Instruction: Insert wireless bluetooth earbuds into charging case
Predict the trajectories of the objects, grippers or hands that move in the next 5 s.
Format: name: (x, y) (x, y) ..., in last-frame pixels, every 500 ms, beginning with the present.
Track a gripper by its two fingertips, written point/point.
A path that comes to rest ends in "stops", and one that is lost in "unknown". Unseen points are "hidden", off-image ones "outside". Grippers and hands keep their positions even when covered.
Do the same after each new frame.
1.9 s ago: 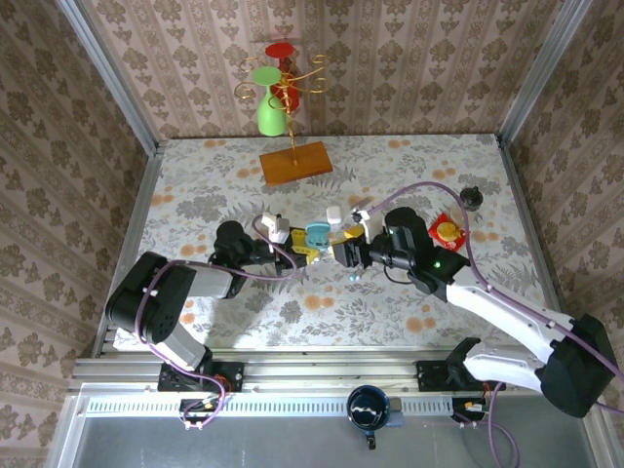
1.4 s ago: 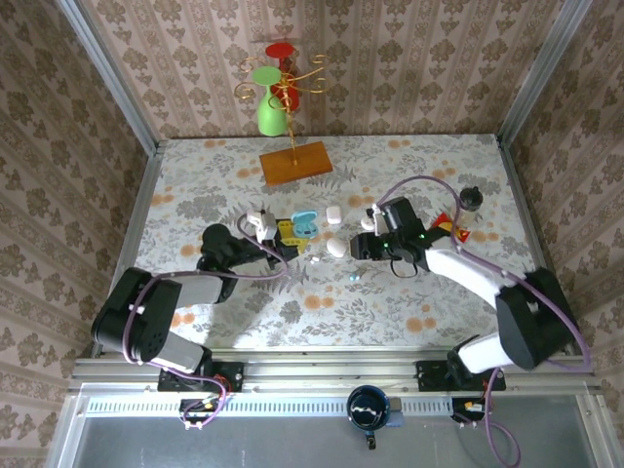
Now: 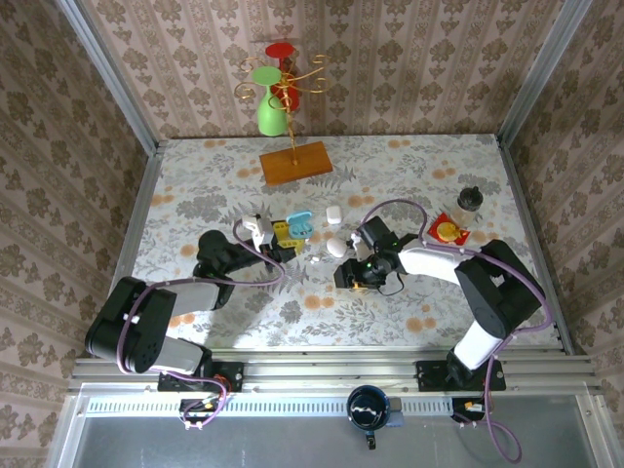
robot's right gripper: (335, 284)/(350, 284) (340, 272)/(353, 272) (339, 275)/(349, 277) (341, 278)/(347, 279) (346, 268)/(351, 268) (323, 227)/(328, 226) (299, 223)/(304, 221) (292, 228)/(296, 226) (289, 231)/(294, 229) (289, 234)/(300, 229) (284, 204)/(294, 198)

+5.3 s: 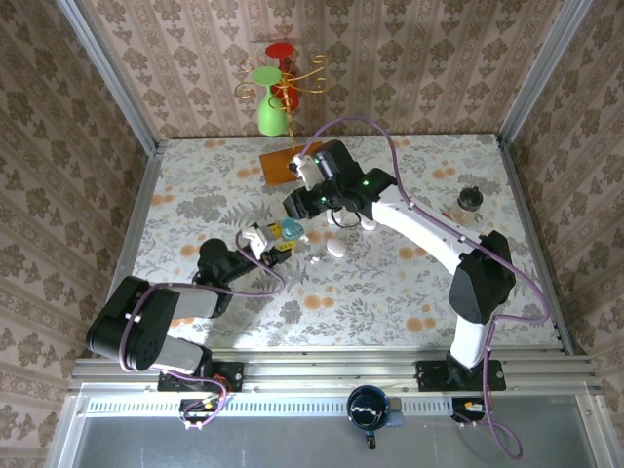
light blue charging case: (292, 229) (289, 226) (287, 218) (295, 210) (295, 207) (353, 218) (391, 238) (403, 250) stops
robot's left gripper: (289, 229)/(295, 238) (286, 226)/(292, 235) (284, 217)/(291, 225) (293, 208)/(300, 217) (293, 206)/(300, 214) (289, 207)/(309, 236) (292, 224)/(311, 254) (288, 222)/(309, 249) (266, 217)/(291, 231) (265, 220)/(289, 231) (256, 225)/(283, 233)
robot's right gripper: (284, 206)/(292, 201) (291, 222)/(306, 214) (303, 219)/(316, 224) (297, 206)/(301, 217) (298, 206)/(299, 211) (342, 208)/(343, 213) (397, 236)/(401, 241) (403, 241)/(415, 253) (349, 238)/(371, 231) (328, 253)/(347, 238) (327, 252)/(342, 240)

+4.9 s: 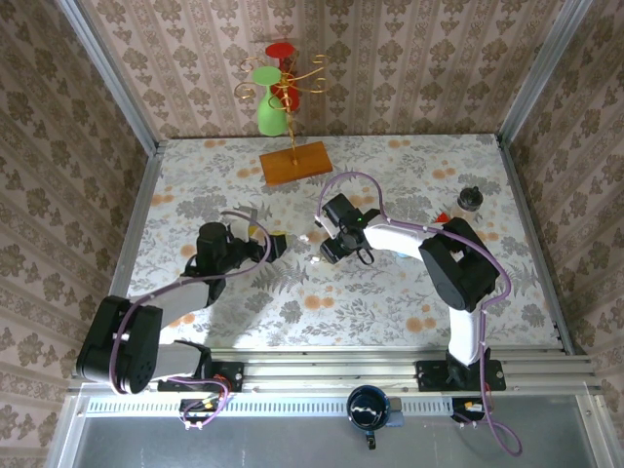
robot's left gripper: (258, 224)/(284, 232) (254, 222)/(280, 229) (256, 217)/(283, 227) (286, 230)/(308, 253) (312, 247)/(323, 276) (324, 254)/(327, 276) (327, 254)/(329, 274) (329, 255)/(329, 272) (329, 258)/(330, 269) stops
robot's right gripper: (328, 251)/(341, 240) (330, 254)/(343, 244) (334, 253)/(342, 246) (335, 245)/(341, 236) (339, 262)/(341, 251) (334, 265)/(335, 254) (333, 267)/(333, 255) (332, 268)/(333, 256) (332, 269)/(333, 257) (332, 262)/(336, 246) (338, 243)/(344, 227)

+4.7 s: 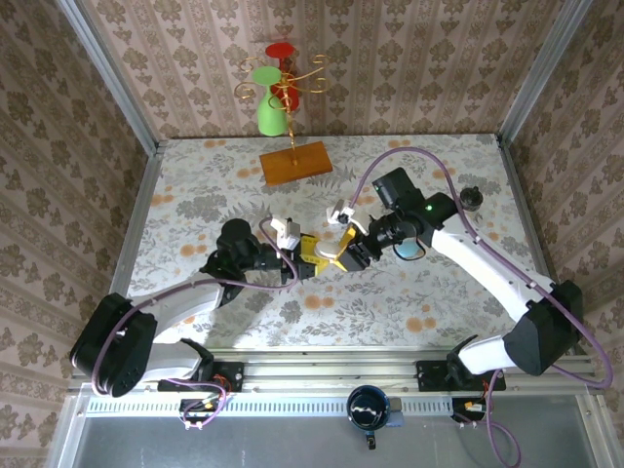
white oval charging case: (327, 251) (329, 251) (321, 240) (294, 214) (281, 208) stops
robot's left gripper: (327, 250)/(328, 261) (328, 253)/(328, 264) (323, 245)/(324, 256) (291, 216)/(296, 225) (282, 214)/(287, 222) stops
robot's right gripper: (335, 259)/(340, 244) (337, 240)/(344, 225) (338, 243)/(345, 223) (336, 228)/(350, 219) (321, 239)/(334, 240) (294, 223)/(306, 221) (290, 237)/(301, 233) (294, 241)/(302, 238) (296, 243)/(302, 241) (297, 242)/(301, 241) (339, 249)/(344, 249)

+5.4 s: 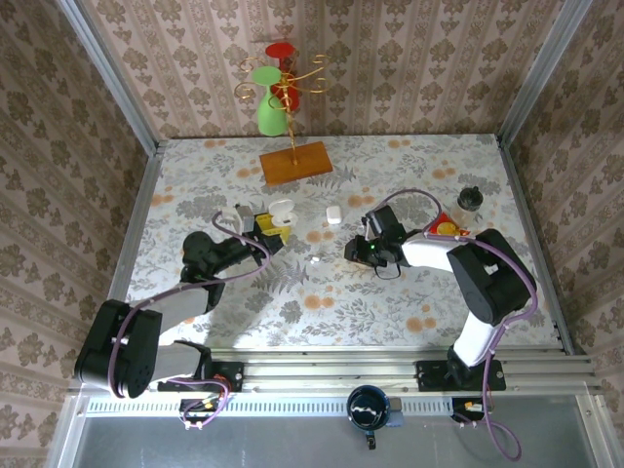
white oval charging case: (283, 214) (285, 214) (287, 215) (288, 216) (289, 216) (293, 219) (303, 225) (313, 231) stops
robot's left gripper: (283, 218)/(288, 226) (284, 219)/(290, 227) (286, 220)/(291, 229) (288, 222)/(293, 230) (290, 222)/(294, 230) (293, 224)/(299, 232) (309, 230)/(316, 239) (314, 237)/(320, 246) (318, 238)/(324, 248) (320, 238)/(326, 247) (321, 233)/(327, 242)
robot's right gripper: (345, 253)/(353, 255) (347, 246)/(360, 248) (340, 245)/(350, 246) (343, 251)/(350, 251) (343, 254)/(348, 255) (348, 256)/(354, 256) (352, 241)/(358, 242) (335, 230)/(340, 230) (324, 234)/(328, 234) (320, 236)/(325, 236) (314, 232)/(323, 232)

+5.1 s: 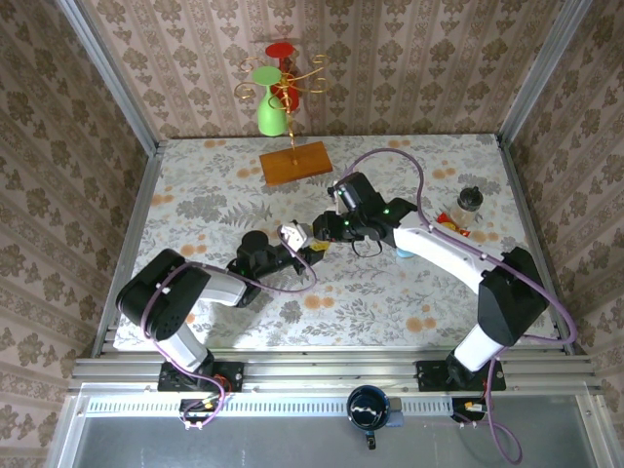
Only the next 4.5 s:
white oval charging case: (313, 232) (316, 222) (293, 203) (280, 196) (272, 194) (268, 195) (267, 196) (262, 196) (249, 197) (224, 195)
white earbud: hidden (320, 224) (297, 208) (285, 201) (277, 198) (273, 199) (271, 200) (267, 200) (254, 200) (229, 199)
robot's left gripper: (322, 232)/(328, 242) (316, 225)/(322, 233) (293, 208)/(300, 215) (274, 198)/(282, 205) (272, 201)/(280, 207) (268, 201)/(275, 208) (267, 201)/(275, 208) (262, 201)/(270, 207) (249, 200)/(258, 205) (222, 202)/(231, 204)
robot's right gripper: (314, 230)/(324, 230) (322, 220)/(338, 219) (337, 233)/(351, 236) (306, 266)/(319, 270) (300, 259)/(313, 263) (298, 253)/(312, 256) (302, 249)/(316, 252) (297, 244)/(309, 246) (296, 239)/(310, 239) (299, 248)/(314, 240)

